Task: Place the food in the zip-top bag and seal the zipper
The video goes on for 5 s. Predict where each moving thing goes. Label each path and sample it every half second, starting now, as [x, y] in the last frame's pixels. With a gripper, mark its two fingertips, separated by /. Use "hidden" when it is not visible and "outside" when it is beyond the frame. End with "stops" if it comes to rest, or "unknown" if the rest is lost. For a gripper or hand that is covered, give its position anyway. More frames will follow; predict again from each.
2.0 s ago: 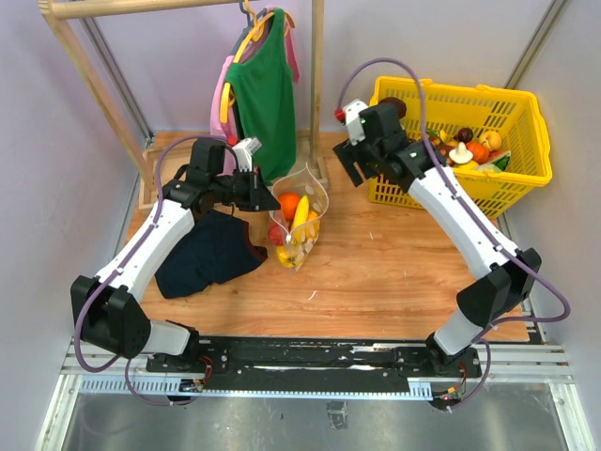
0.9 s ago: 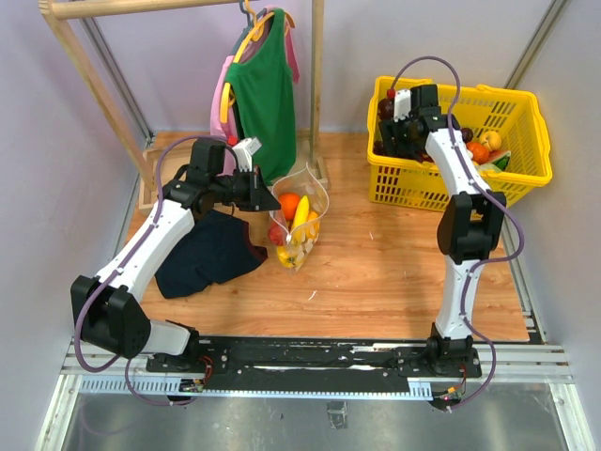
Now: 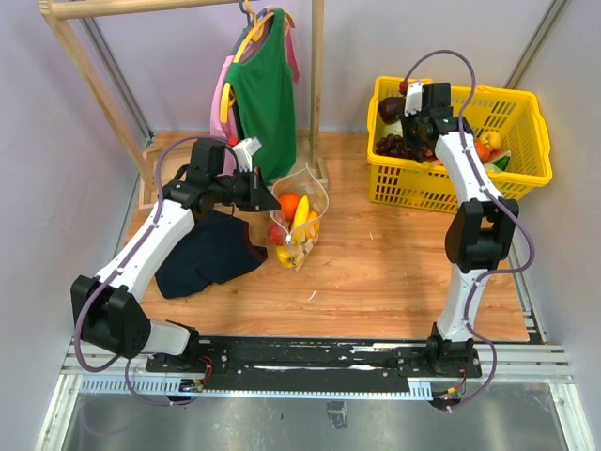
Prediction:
bunch of dark red grapes: [395, 148] [395, 148] [395, 148] [399, 146] [411, 140] [405, 134] [389, 126] [341, 158] [308, 184] [301, 195] [301, 206]
robot's right gripper: [405, 142]/[406, 142] [402, 142]/[415, 138] [391, 154]/[405, 149] [400, 145]/[401, 145] [419, 120]/[420, 120] [425, 114]/[426, 114] [398, 109]/[399, 109] [340, 142]/[340, 141] [304, 172]/[305, 172] [301, 182]/[302, 181] [297, 198]/[300, 197]

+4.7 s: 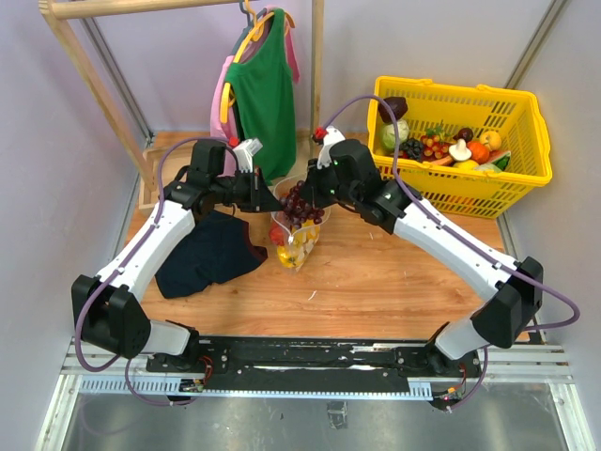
clear zip-top bag: [298, 220] [298, 221] [299, 222] [299, 223] [300, 223] [307, 219] [312, 215] [316, 226] [319, 234] stops
bunch of dark red grapes: [301, 204] [301, 208] [301, 212] [304, 214] [307, 215] [311, 216] [316, 220] [318, 225] [320, 228] stops
orange fruit: [289, 206] [289, 206] [289, 206] [291, 206] [294, 206] [300, 204] [299, 203] [303, 212] [305, 219] stops
red fruit: [278, 233] [277, 235] [276, 236] [276, 235] [277, 235] [289, 239] [301, 243] [304, 251] [306, 257] stops
yellow bell pepper: [288, 255] [288, 256] [288, 256] [287, 256] [288, 256] [304, 256] [321, 254] [323, 265] [324, 273] [322, 274] [318, 276]
robot's left gripper: [282, 207]/[282, 207] [281, 207]/[281, 207] [281, 207]/[281, 207] [281, 207]/[281, 207] [281, 207]/[281, 207] [302, 216]/[302, 216] [308, 234]/[308, 234] [306, 234]/[306, 234] [306, 231]/[306, 231] [306, 231]/[306, 231] [306, 228]/[309, 226]
robot's right gripper: [300, 193]/[301, 193] [293, 199]/[302, 197] [298, 187]/[316, 180] [317, 203]/[337, 195] [336, 206]/[336, 206] [329, 184]/[330, 184] [323, 179]/[323, 179] [312, 197]/[324, 188] [339, 239]/[359, 219] [328, 249]/[341, 235] [325, 245]/[326, 244]

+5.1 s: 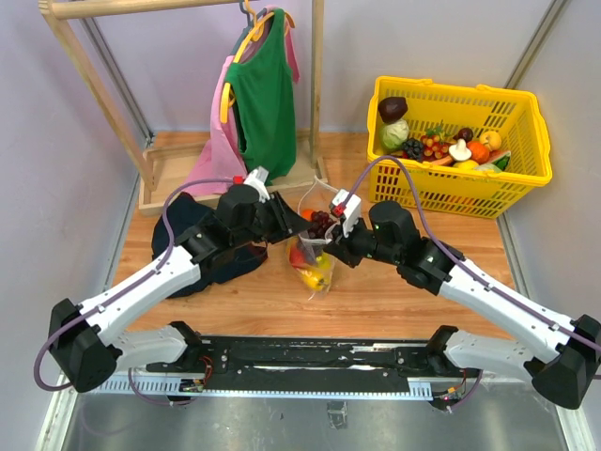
clear zip-top bag: [314, 238] [312, 240] [310, 239] [303, 232] [302, 236] [307, 243] [316, 245] [320, 247] [322, 252] [323, 256] [321, 257]
bunch of dark red grapes: [318, 232] [316, 234] [313, 234] [304, 231] [301, 236] [303, 241] [309, 242] [314, 245] [313, 249] [312, 252] [310, 254]
orange fruit: [311, 219] [315, 220] [313, 221] [288, 229] [279, 240] [281, 248] [290, 248] [295, 249] hidden hidden hidden
red fruit: [299, 256] [297, 256] [297, 257] [302, 257] [305, 263] [312, 268] [323, 267] [326, 268] [322, 273] [319, 277] [319, 279]
yellow bell pepper: [315, 278] [308, 280] [308, 278] [319, 266] [327, 266] [336, 269] [347, 266] [350, 267] [347, 275] [344, 281] [344, 282]
robot's left gripper: [305, 225]/[310, 222] [303, 204]/[318, 199] [314, 192]/[314, 192] [277, 187]/[277, 187] [257, 218]/[264, 216] [251, 189]/[278, 197] [304, 200]/[318, 223] [322, 218]/[329, 234] [327, 234]/[327, 234] [320, 239]/[320, 239] [322, 241]/[322, 241]
robot's right gripper: [324, 247]/[325, 246] [322, 251]/[323, 250] [327, 248]/[328, 246] [340, 222]/[341, 220] [331, 224]/[332, 223] [332, 227]/[332, 225] [331, 219]/[332, 218] [330, 223]/[331, 221] [331, 230]/[333, 225] [328, 245]/[333, 227] [323, 246]/[327, 234]

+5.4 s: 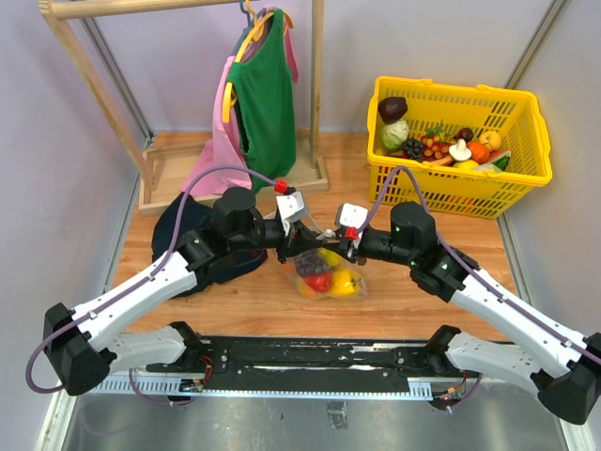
clear zip-top bag: [319, 258] [319, 263] [319, 267] [318, 270] [318, 269] [317, 268] [315, 268] [312, 269] stops
bunch of dark red grapes: [309, 256] [308, 259] [308, 261] [307, 263] [306, 263] [306, 264] [304, 265] [302, 267] stops
orange fruit: [291, 260] [291, 261] [292, 262] [292, 262] [290, 264] [288, 265] [286, 267] [284, 269] stops
yellow bell pepper: [344, 283] [342, 287] [340, 292] [339, 294] [341, 290] [344, 286] [344, 284] [344, 283] [344, 281] [344, 283] [345, 287]
robot's left gripper: [322, 244]/[322, 244] [320, 239]/[322, 247] [328, 226]/[332, 249] [332, 242]/[333, 253] [331, 248]/[331, 251] [327, 242]/[328, 246] [325, 241]/[327, 249] [324, 245]/[324, 246] [322, 244]/[322, 245] [322, 247]/[322, 247] [321, 241]/[322, 249]
robot's right gripper: [323, 244]/[324, 238] [325, 246]/[325, 245] [322, 251]/[323, 251] [323, 251]/[323, 251] [324, 251]/[324, 251] [325, 248]/[325, 248] [325, 248]/[325, 248] [325, 251]/[326, 247] [323, 249]/[325, 241] [319, 248]/[320, 243] [320, 247]/[320, 247]

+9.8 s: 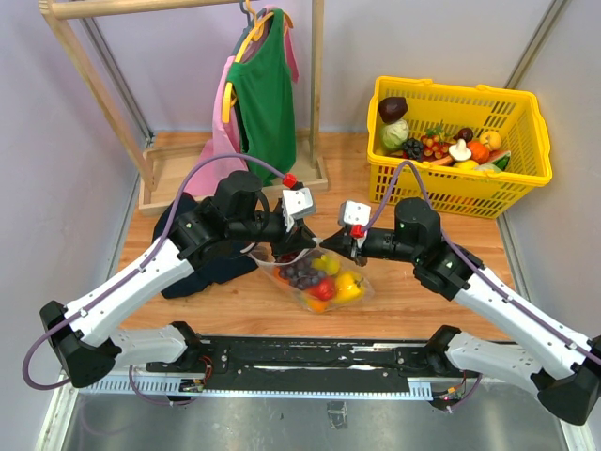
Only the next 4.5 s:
orange fruit: [284, 273] [284, 274] [284, 277] [284, 275] [285, 274] [285, 276] [285, 276] [285, 282] stops
red fruit: [321, 288] [322, 289] [323, 289] [322, 289] [322, 289] [325, 288] [328, 286] [330, 283] [331, 277] [332, 276]
yellow bell pepper: [348, 287] [349, 286] [349, 286] [349, 288] [350, 289] [352, 287] [352, 283] [351, 277] [348, 269] [347, 268]
robot's right gripper: [320, 243]/[320, 243] [318, 251]/[320, 238] [312, 249]/[312, 248] [317, 247]/[318, 246] [320, 243]/[320, 241] [315, 244]/[317, 236] [315, 242]/[315, 242] [322, 235]/[322, 235] [320, 243]/[323, 231] [315, 239]/[315, 238]

